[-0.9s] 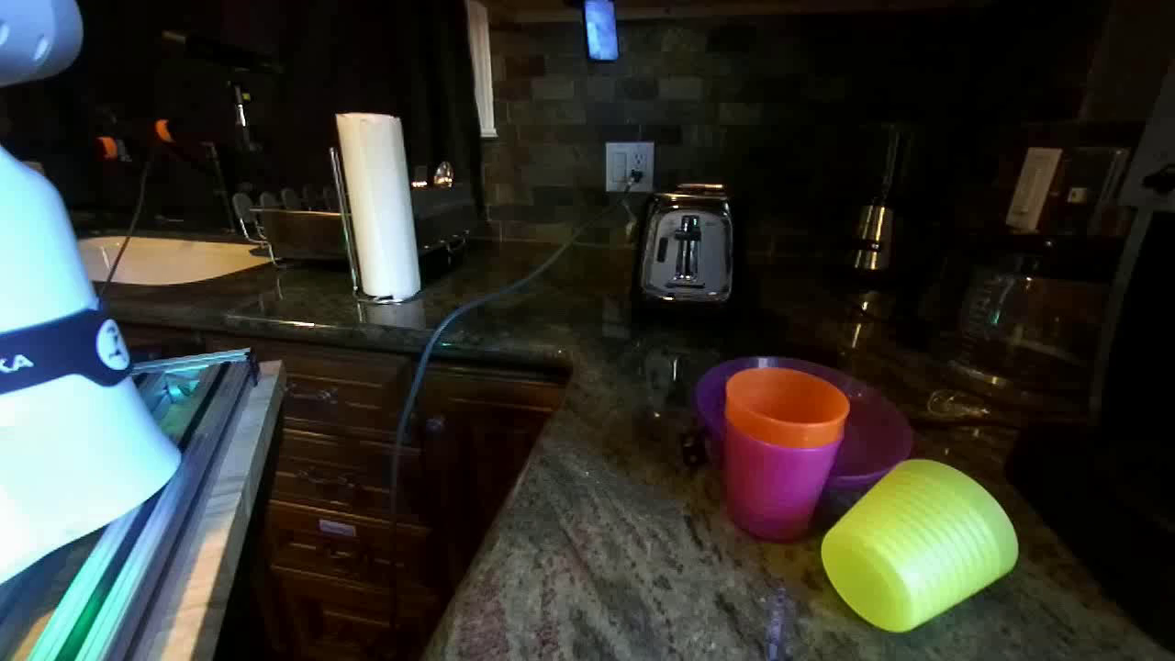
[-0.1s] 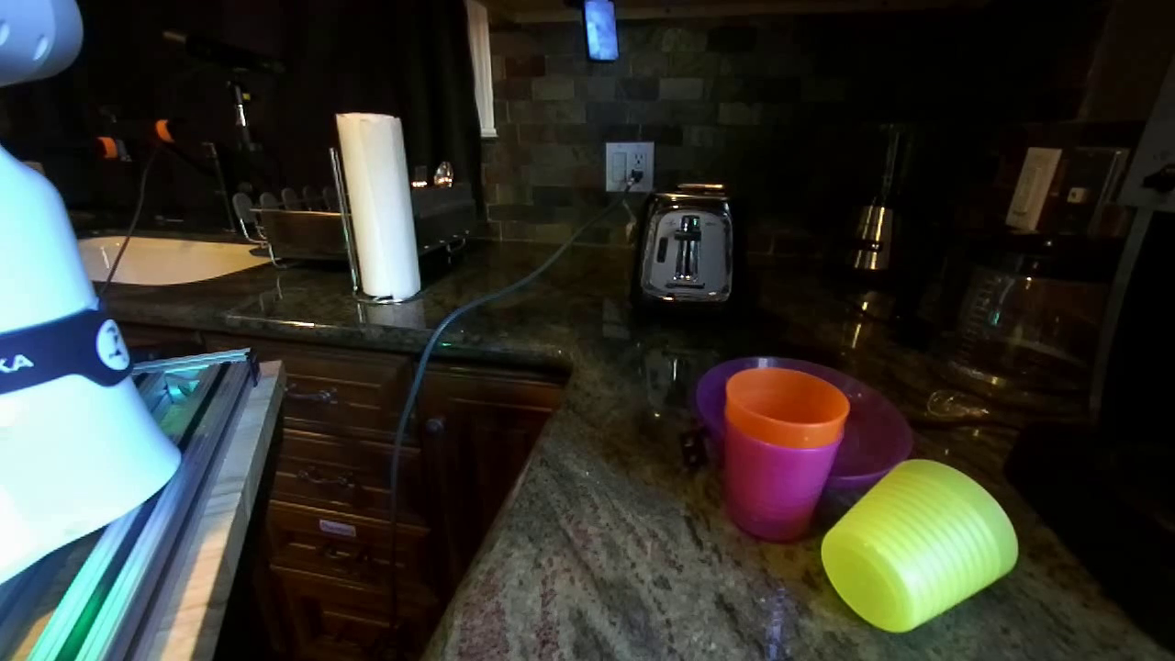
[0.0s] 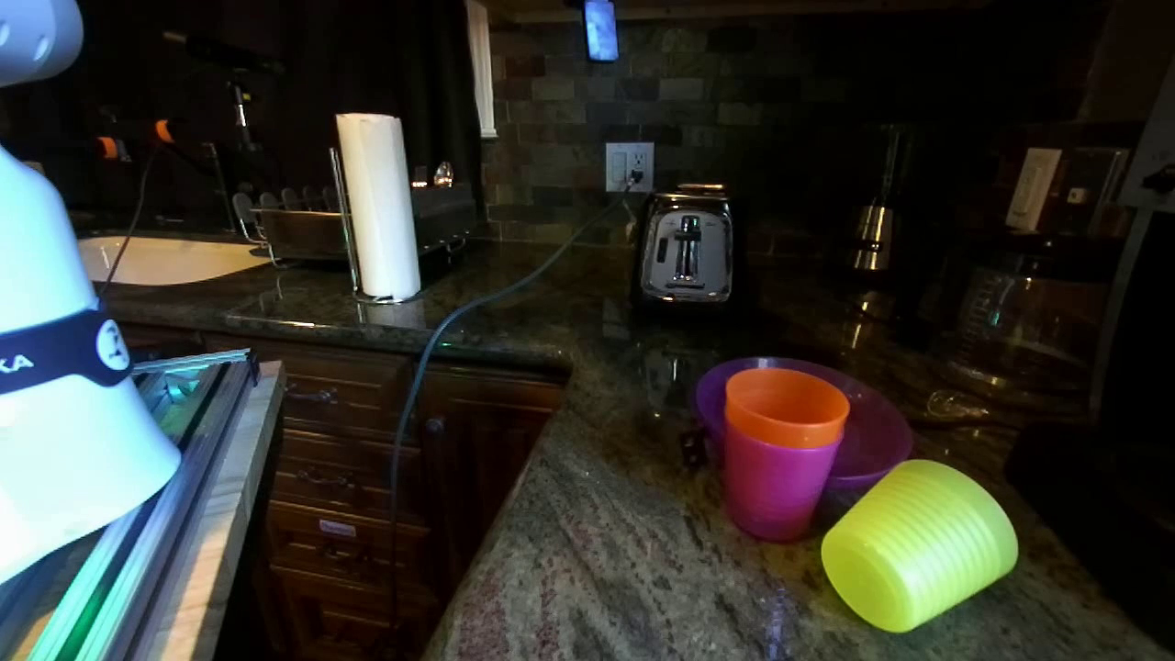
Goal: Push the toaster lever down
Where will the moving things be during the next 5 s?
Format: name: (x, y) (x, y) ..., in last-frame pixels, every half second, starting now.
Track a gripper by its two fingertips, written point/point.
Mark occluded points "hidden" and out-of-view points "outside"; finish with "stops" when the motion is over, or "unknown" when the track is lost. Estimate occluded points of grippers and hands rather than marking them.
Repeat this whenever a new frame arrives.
gripper: outside/(611, 60) outside/(611, 60) (688, 4)/(616, 59) (687, 35)/(614, 63) (690, 114)/(615, 127) (675, 138)/(604, 146) (669, 154)/(610, 158) (683, 196)/(665, 198) (685, 202)/(684, 202) (694, 234)/(694, 234) (693, 247)/(693, 247)

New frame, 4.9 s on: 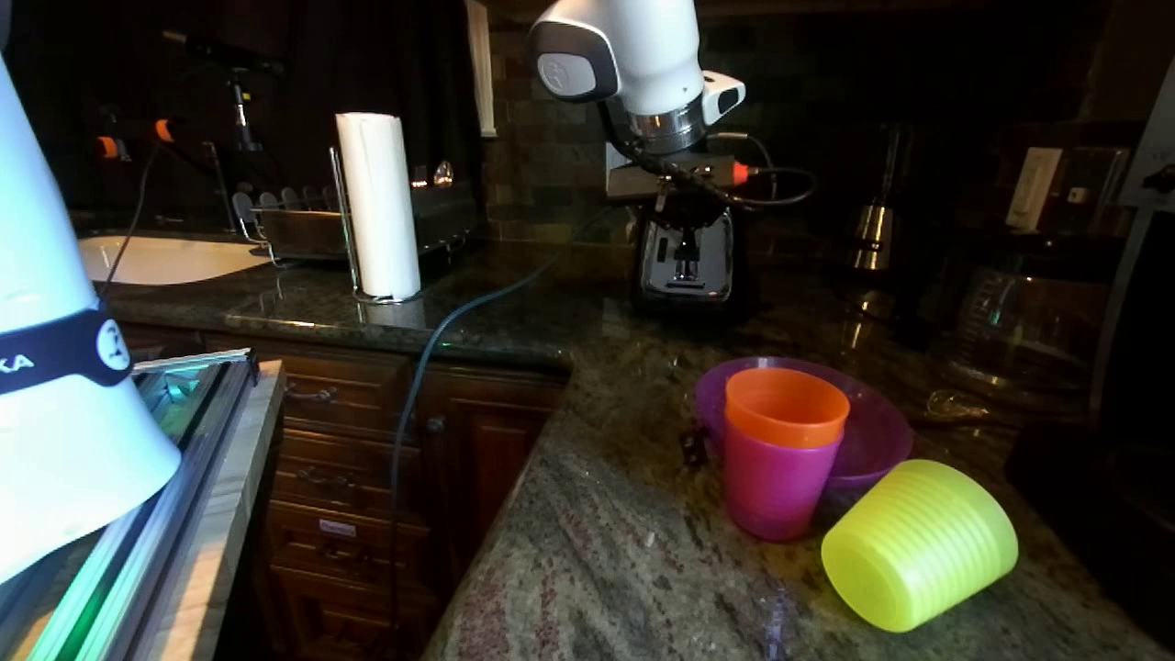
black toaster lever: (687, 252) (686, 261) (685, 270) (685, 274) (685, 276) (685, 278) (685, 279) (686, 268) (688, 252) (688, 240) (688, 233)
gripper: (694, 246)/(693, 246) (686, 261)/(685, 261) (686, 266)/(685, 266) (685, 269)/(685, 269) (686, 269)/(685, 270) (686, 274)/(685, 274) (685, 278)/(684, 278) (694, 261)/(693, 261) (700, 248)/(699, 248) (699, 245)/(699, 245) (678, 227)/(655, 227)

